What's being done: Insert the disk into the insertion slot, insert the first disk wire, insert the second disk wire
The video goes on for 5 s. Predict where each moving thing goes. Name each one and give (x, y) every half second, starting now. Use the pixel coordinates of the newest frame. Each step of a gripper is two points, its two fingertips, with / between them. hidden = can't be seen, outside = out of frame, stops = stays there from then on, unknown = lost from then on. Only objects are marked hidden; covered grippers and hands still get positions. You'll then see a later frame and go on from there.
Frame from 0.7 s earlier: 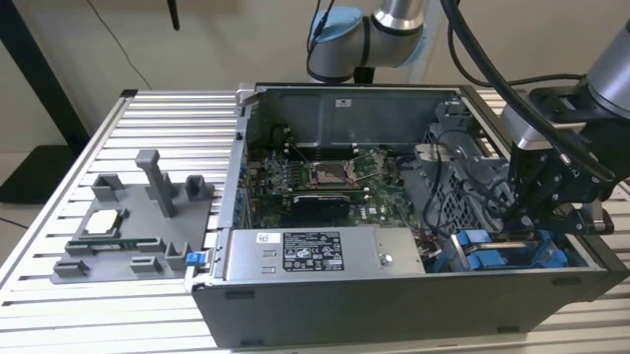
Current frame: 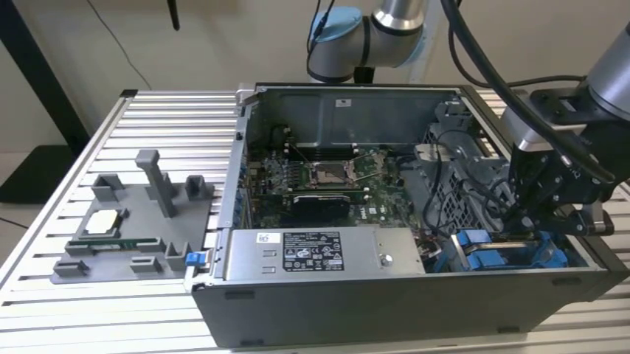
gripper: (512, 222)/(512, 222) (512, 222)/(512, 222) (511, 223)/(511, 223) (511, 223)/(511, 223) (510, 223)/(510, 223) (510, 224)/(510, 224) (511, 224)/(511, 224) (510, 225)/(510, 225) (499, 192)/(534, 252) (504, 185)/(540, 245) (511, 174)/(549, 235)

